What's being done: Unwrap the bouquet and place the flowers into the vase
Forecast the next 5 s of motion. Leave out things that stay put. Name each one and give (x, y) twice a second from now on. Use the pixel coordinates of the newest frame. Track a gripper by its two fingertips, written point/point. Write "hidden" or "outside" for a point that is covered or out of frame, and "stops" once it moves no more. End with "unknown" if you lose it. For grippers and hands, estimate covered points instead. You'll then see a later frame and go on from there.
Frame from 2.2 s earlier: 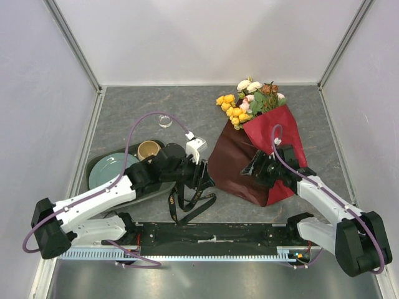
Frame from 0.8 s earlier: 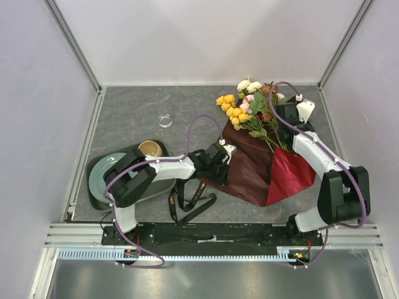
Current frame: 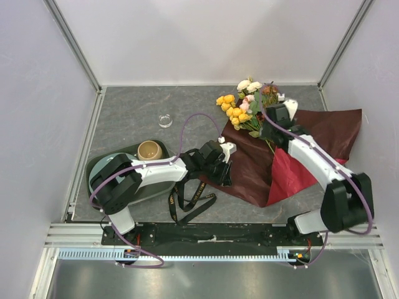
dark red wrapping paper: (279, 154) (279, 154) (283, 156) (286, 160) stops
orange rose stem: (275, 117) (275, 117) (275, 117) (275, 117) (275, 117) (275, 117) (275, 117) (275, 116) (286, 102) (271, 100) (243, 104)
robot's left gripper: (227, 183)/(230, 185) (227, 184)/(230, 186) (227, 184)/(231, 186) (227, 184)/(232, 187) (223, 163)/(230, 168) (211, 163)/(219, 169) (206, 164)/(215, 170) (206, 164)/(215, 170) (205, 163)/(215, 170) (203, 151)/(213, 156) (209, 148)/(216, 150)
robot's right gripper: (266, 131)/(280, 135) (262, 154)/(275, 157) (295, 169)/(304, 180) (302, 180)/(310, 192) (287, 159)/(300, 169) (281, 133)/(286, 134) (281, 134)/(286, 134) (279, 133)/(280, 132) (288, 121)/(288, 121) (259, 107)/(259, 107) (220, 135)/(220, 135)

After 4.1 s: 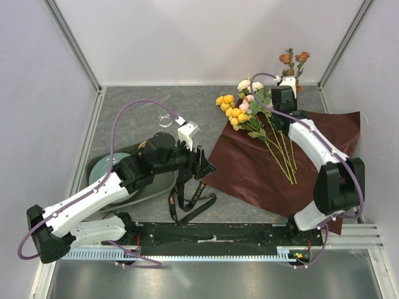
orange rose stem: (291, 97) (263, 101) (235, 105) (212, 108) (210, 101) (209, 95) (169, 61) (127, 25) (131, 23) (136, 27) (140, 37)
robot's left gripper: (204, 161)/(215, 168) (205, 148)/(213, 152) (210, 147)/(216, 149) (209, 137)/(216, 138) (215, 132)/(218, 133) (213, 122)/(213, 122) (159, 55)/(159, 55) (131, 37)/(131, 37) (136, 36)/(136, 36) (142, 42)/(142, 42) (146, 49)/(146, 49)
robot's right gripper: (291, 113)/(291, 113) (241, 113)/(241, 113) (219, 137)/(219, 137) (220, 142)/(220, 142) (218, 146)/(218, 146) (220, 149)/(237, 135) (242, 142)/(264, 133) (243, 145)/(266, 137) stops

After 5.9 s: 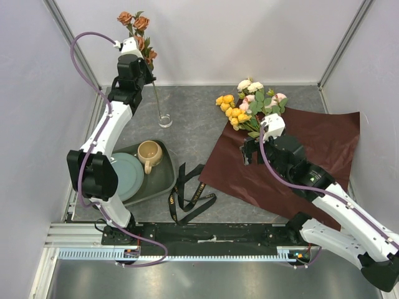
robot's left gripper: (149, 70)/(149, 70) (150, 74)/(150, 74) (151, 75)/(151, 75) (144, 84)/(157, 79) (140, 103)/(157, 94) (178, 147)/(189, 145) (196, 163)/(206, 167) (193, 164)/(203, 170) stops
robot's right gripper: (241, 147)/(263, 140) (240, 148)/(262, 140) (240, 148)/(261, 140) (239, 149)/(261, 141) (235, 152)/(257, 147) (274, 142)/(294, 149) (294, 142)/(303, 146) (284, 143)/(292, 145) (278, 143)/(289, 144) (272, 144)/(278, 144) (276, 145)/(276, 145)

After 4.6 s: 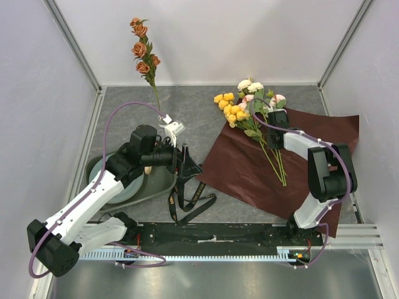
white rose stem: (261, 115) (267, 113) (258, 60) (228, 71) (206, 83) (203, 87) (202, 88) (202, 88) (189, 78) (142, 48) (127, 19)
robot's left gripper: (191, 163)/(202, 170) (191, 163)/(202, 170) (197, 150)/(207, 154) (209, 131)/(215, 131) (216, 107)/(221, 107) (218, 103)/(220, 104) (215, 106)/(220, 106) (214, 105)/(217, 105) (215, 105)/(215, 105) (176, 79)/(176, 79) (139, 35)/(139, 35)
robot's right gripper: (273, 145)/(278, 145) (277, 139)/(277, 139) (266, 113)/(266, 113) (236, 140)/(236, 140) (233, 149)/(233, 149) (233, 151)/(233, 151) (233, 151)/(233, 151) (233, 151)/(233, 151) (230, 155)/(235, 148) (244, 143)/(263, 140) (244, 144)/(264, 142)

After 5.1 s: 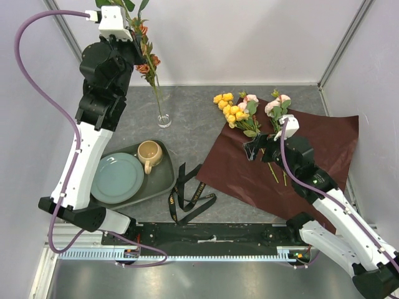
white rose stem: (128, 16) (121, 11) (117, 9) (121, 10) (128, 19) (135, 37) (140, 46) (142, 50) (135, 52) (123, 54) (119, 53)
robot's left gripper: (138, 35)/(138, 35) (123, 26)/(123, 26) (122, 22)/(122, 22) (126, 24)/(126, 24) (135, 36)/(135, 36) (143, 53)/(143, 53) (147, 61)/(147, 61) (148, 65)/(148, 65) (137, 79)/(159, 75) (146, 115)/(163, 112) (174, 146)/(184, 146)
robot's right gripper: (245, 144)/(265, 142) (245, 144)/(265, 143) (246, 144)/(266, 142) (246, 143)/(266, 142) (246, 143)/(267, 142) (247, 143)/(267, 142) (247, 143)/(267, 142) (246, 144)/(267, 143) (246, 144)/(267, 143) (246, 142)/(267, 142) (277, 140)/(292, 146)

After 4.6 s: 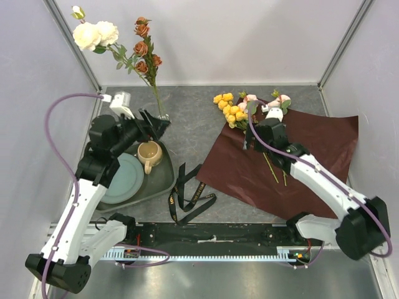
pink rose stem: (279, 125) (278, 125) (278, 125) (278, 125) (275, 98) (256, 85) (220, 109) (218, 111) (221, 112) (217, 104) (188, 75)
robot's left gripper: (154, 123)/(169, 121) (175, 146)/(185, 147) (180, 149)/(190, 151) (181, 148)/(191, 150) (180, 146)/(190, 148) (190, 140)/(198, 141) (212, 143)/(220, 142) (220, 127)/(226, 126) (225, 123)/(227, 122) (226, 121)/(226, 121) (188, 88)/(188, 88)
robot's right gripper: (247, 140)/(269, 141) (279, 144)/(292, 148) (283, 149)/(292, 152) (278, 144)/(288, 147) (282, 146)/(282, 146) (258, 118)/(258, 118) (229, 151)/(229, 151) (232, 155)/(232, 155) (233, 156)/(233, 156) (232, 157)/(239, 150) (236, 160)/(251, 156)

